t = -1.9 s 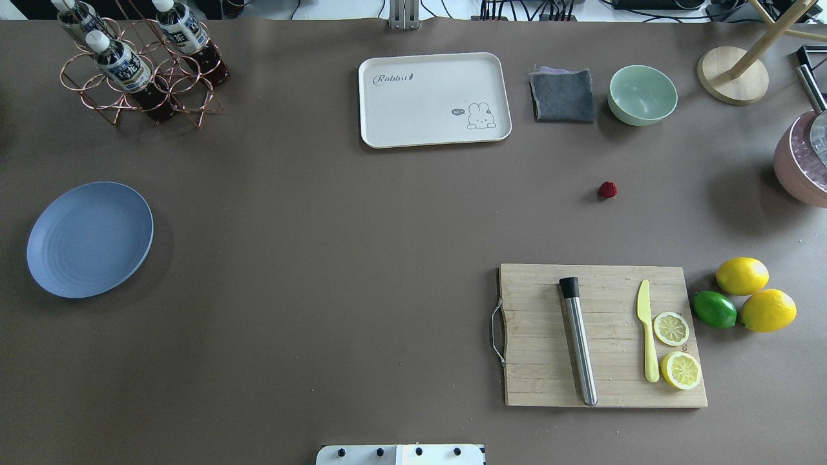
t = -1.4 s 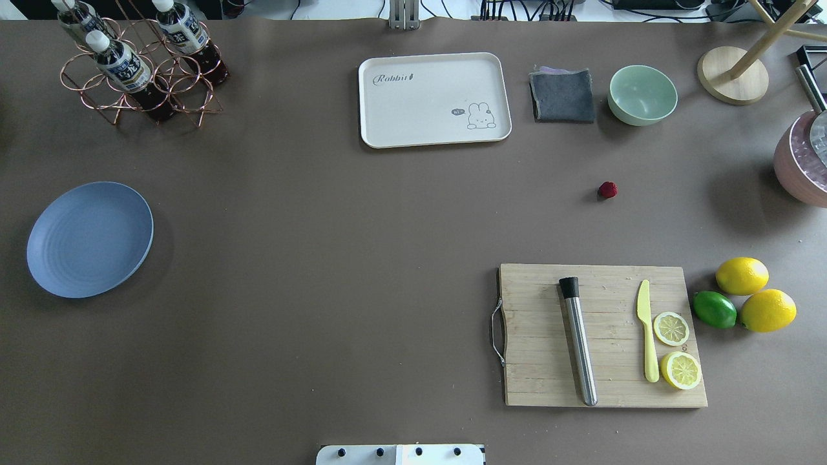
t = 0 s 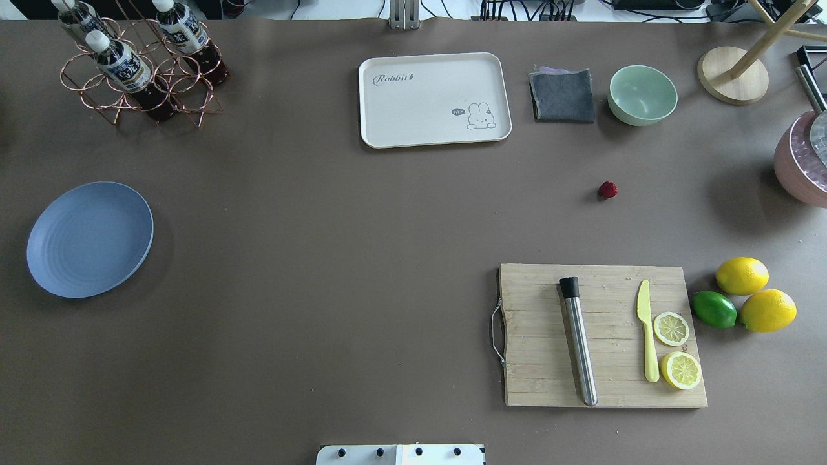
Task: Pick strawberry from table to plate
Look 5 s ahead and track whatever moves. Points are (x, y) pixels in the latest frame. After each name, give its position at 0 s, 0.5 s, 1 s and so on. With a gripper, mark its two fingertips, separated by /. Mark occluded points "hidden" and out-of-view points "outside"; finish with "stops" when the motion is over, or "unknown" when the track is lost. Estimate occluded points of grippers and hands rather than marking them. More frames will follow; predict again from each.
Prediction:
robot's left gripper: outside outside outside outside outside outside/(21, 227) (1, 223)/(39, 224) (12, 231)/(46, 233) (17, 234)/(46, 234) (22, 235)/(44, 235) (34, 234)/(36, 234)

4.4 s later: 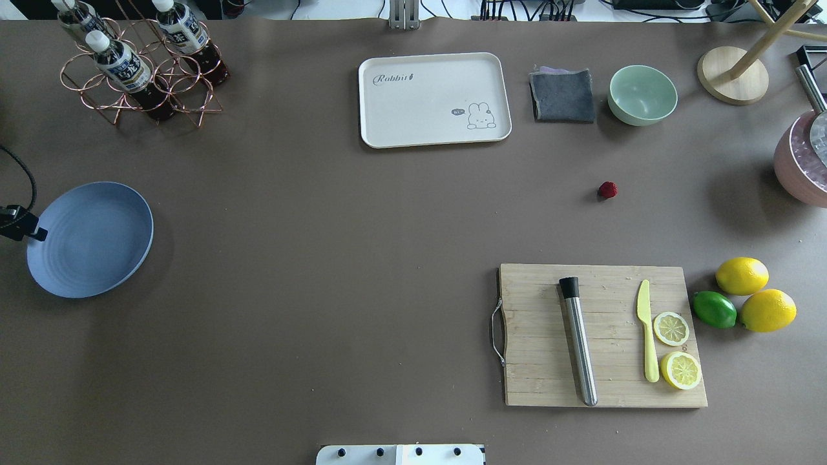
blue plate: (90, 239) (103, 233) (115, 228) (174, 226) (280, 229) (384, 231) (392, 241) (398, 247) stops
robot's left gripper: (21, 235)/(45, 235) (33, 235)/(37, 235) (44, 228)/(45, 227) (100, 206)/(101, 206) (246, 219)/(247, 218) (319, 236)/(320, 236) (335, 247)/(338, 246) (319, 243)/(344, 239) (272, 233)/(306, 226) (185, 229)/(220, 224) (130, 227)/(164, 225)
robot's right gripper: outside outside outside outside outside outside outside (820, 196)/outside (690, 173)/(732, 161) (593, 162)/(633, 156) (577, 180)/(615, 173)

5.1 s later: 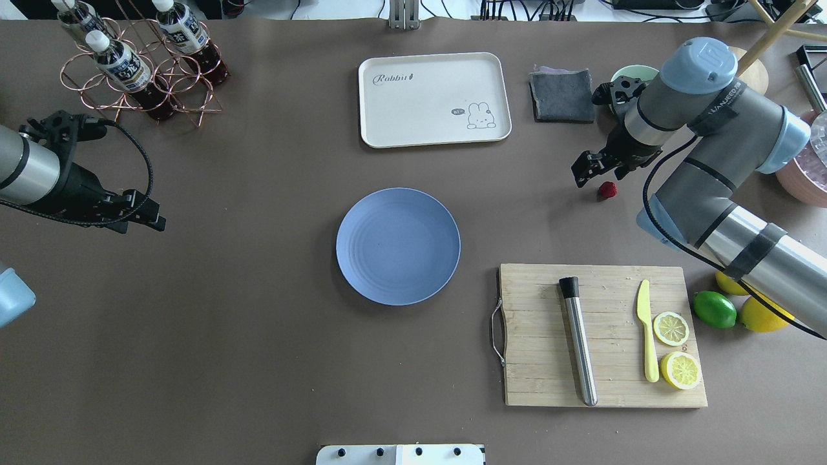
red strawberry: (607, 190) (607, 190) (569, 187) (525, 183) (477, 195) (421, 232) (402, 250) (398, 257) stops
robot's left gripper: (127, 227)/(162, 225) (126, 226)/(161, 224) (126, 226)/(161, 224) (118, 225)/(152, 223) (39, 218)/(72, 220) outside/(12, 225) outside/(1, 225) outside/(1, 225) outside outside outside
robot's right gripper: (578, 184)/(615, 176) (586, 187)/(617, 180) (591, 183)/(604, 181) (544, 160)/(558, 158) (445, 195)/(460, 195) (404, 227)/(417, 228) (391, 246)/(405, 247) (387, 242)/(413, 244) (387, 218)/(436, 223) (517, 183)/(569, 182) (717, 179)/(765, 166)

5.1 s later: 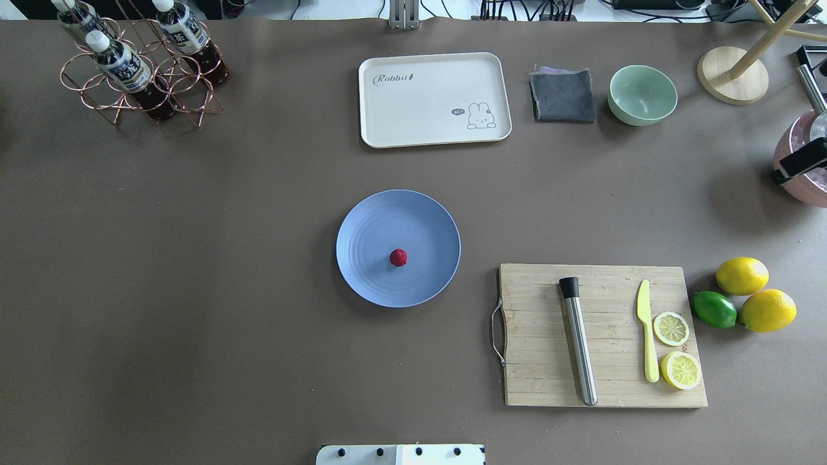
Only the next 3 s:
robot's right gripper: (771, 180)/(817, 165) outside outside outside outside outside outside

